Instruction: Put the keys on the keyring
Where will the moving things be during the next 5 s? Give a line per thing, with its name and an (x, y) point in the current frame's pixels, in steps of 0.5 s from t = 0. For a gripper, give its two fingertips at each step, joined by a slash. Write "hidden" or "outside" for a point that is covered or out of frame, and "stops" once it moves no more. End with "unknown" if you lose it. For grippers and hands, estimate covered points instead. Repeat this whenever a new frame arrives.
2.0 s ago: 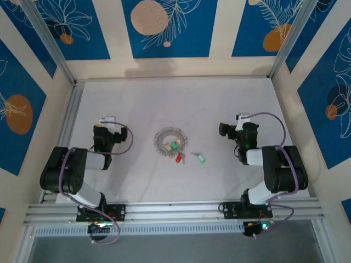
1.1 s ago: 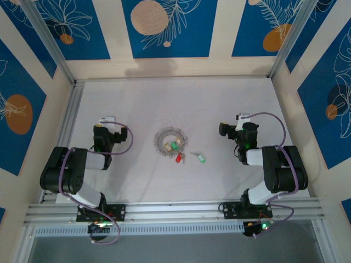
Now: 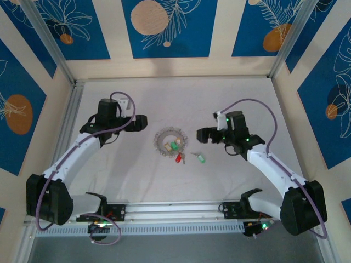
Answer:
large metal keyring with tagged keys: (171, 143) (171, 143) (171, 143) (171, 143) (175, 145) (179, 147) (183, 149) (182, 145) (181, 141) (182, 140) (179, 136)
robot's left gripper: (128, 120)/(145, 120) (133, 136)/(149, 135) (136, 137)/(153, 135) (136, 137)/(153, 136) (136, 136)/(153, 135) (135, 137)/(152, 136) (137, 131)/(150, 132) (156, 124)/(159, 130) (169, 127)/(169, 133) (176, 127)/(176, 132) (175, 127)/(177, 135)
robot's right gripper: (198, 133)/(215, 130) (188, 149)/(195, 147) (182, 146)/(186, 145) (180, 146)/(184, 145) (182, 148)/(186, 146) (184, 147)/(184, 147) (179, 136)/(180, 136) (178, 130)/(178, 130) stops

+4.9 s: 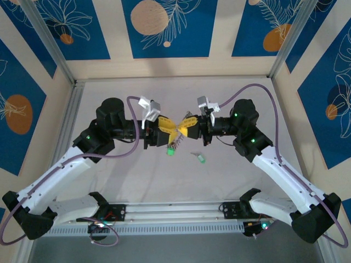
large metal keyring with tagged keys: (179, 134) (177, 142) (177, 141) (178, 141) (179, 141) (175, 142) (176, 141) (177, 142) (177, 142) (176, 141) (177, 139)
robot's right gripper: (178, 128)/(178, 127) (179, 130)/(179, 129) (177, 130)/(177, 129) (177, 130)/(176, 129) (189, 138)/(188, 128) (184, 138)/(183, 133) (188, 140)/(188, 137) (178, 136)/(178, 134) (181, 136)/(181, 130) (179, 135)/(179, 128) (180, 134)/(180, 126)

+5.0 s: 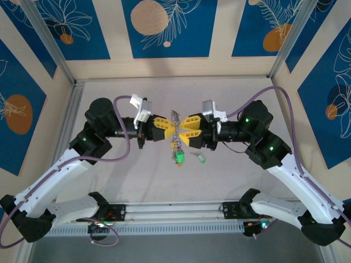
large metal keyring with tagged keys: (177, 139) (175, 140) (175, 141) (174, 141) (174, 141) (174, 143) (173, 142) (173, 140) (173, 142) (173, 143) (159, 138)
robot's left gripper: (175, 129)/(175, 129) (174, 130)/(174, 130) (174, 130)/(174, 130) (174, 131)/(174, 131) (174, 129)/(173, 133) (169, 127)/(170, 134) (170, 129)/(170, 133) (172, 130)/(172, 130) (172, 130)/(172, 130) (172, 129)/(172, 129) (159, 130)/(159, 130)
robot's right gripper: (180, 134)/(180, 126) (179, 131)/(180, 122) (182, 138)/(182, 130) (177, 134)/(177, 127) (176, 131)/(176, 130) (176, 129)/(176, 129) (174, 131)/(174, 130) (173, 131)/(173, 130) (175, 134)/(174, 126) (192, 128)/(198, 117) (196, 151)/(206, 152)

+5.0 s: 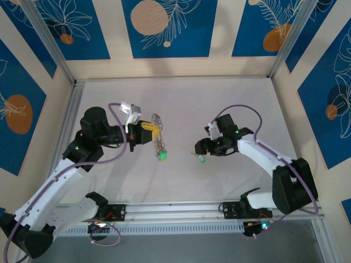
large metal keyring with tagged keys: (159, 138) (161, 144) (159, 144) (157, 143) (155, 142) (153, 140) (153, 140) (153, 142) stops
key with green tag: (199, 157) (199, 157) (199, 157) (199, 157) (196, 155) (183, 147) (170, 143) (157, 141) (155, 140) (153, 139) (152, 136)
robot's left gripper: (159, 130)/(159, 130) (157, 131)/(157, 131) (154, 130)/(154, 130) (154, 130)/(154, 130) (153, 132)/(153, 132) (149, 127)/(149, 127) (149, 130)/(149, 130) (150, 132)/(150, 132) stops
robot's right gripper: (196, 151)/(206, 152) (196, 153)/(203, 153) (195, 153)/(199, 152) (197, 154)/(200, 154) (197, 152)/(197, 152) (183, 142)/(183, 141) (167, 137)/(167, 137) (157, 135)/(157, 134) (154, 133)/(154, 133) (154, 131)/(154, 131) (155, 131)/(155, 130)

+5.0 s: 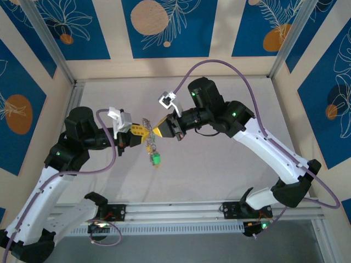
robot's left gripper: (149, 133)/(149, 133) (148, 130)/(148, 130) (148, 129)/(148, 129) (147, 131)/(147, 131) (147, 133)/(147, 133) (147, 134)/(147, 134) (147, 127)/(147, 136) (144, 123)/(146, 136) (152, 135)/(152, 137) stops
robot's right gripper: (155, 131)/(155, 130) (153, 132)/(153, 132) (159, 133)/(162, 128) (154, 139)/(155, 131) (150, 143)/(150, 135) (149, 139)/(149, 134) (150, 134)/(150, 133) (153, 134)/(153, 134) (154, 137)/(154, 137) (156, 142)/(156, 134) (162, 139)/(162, 130)

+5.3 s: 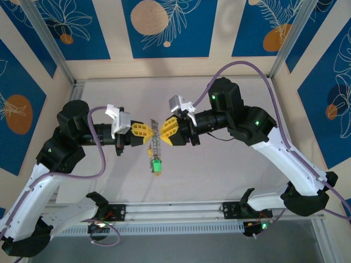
large metal keyring with tagged keys: (155, 147) (155, 146) (155, 145) (156, 146) (155, 144) (155, 145) (156, 146) (156, 146) (158, 140) (156, 145) (157, 146)
key with green tag: (155, 141) (156, 141) (157, 142) (157, 142) (155, 140) (155, 141) (155, 141) (157, 141) (161, 138) stops
robot's left gripper: (153, 133)/(153, 133) (153, 133)/(153, 133) (153, 133)/(153, 133) (152, 133)/(152, 133) (152, 133)/(152, 133) (153, 133)/(153, 133) (153, 134)/(153, 134) (153, 134)/(153, 134) (148, 120)/(150, 134) (156, 126)/(157, 138) (158, 134)/(158, 134)
robot's right gripper: (161, 138)/(160, 133) (158, 137)/(158, 137) (157, 140)/(157, 139) (158, 139)/(157, 138) (170, 148)/(169, 136) (157, 144)/(156, 134) (156, 142)/(155, 135) (155, 138)/(155, 137) (161, 131)/(161, 131) (159, 134)/(159, 134) (160, 134)/(160, 134)

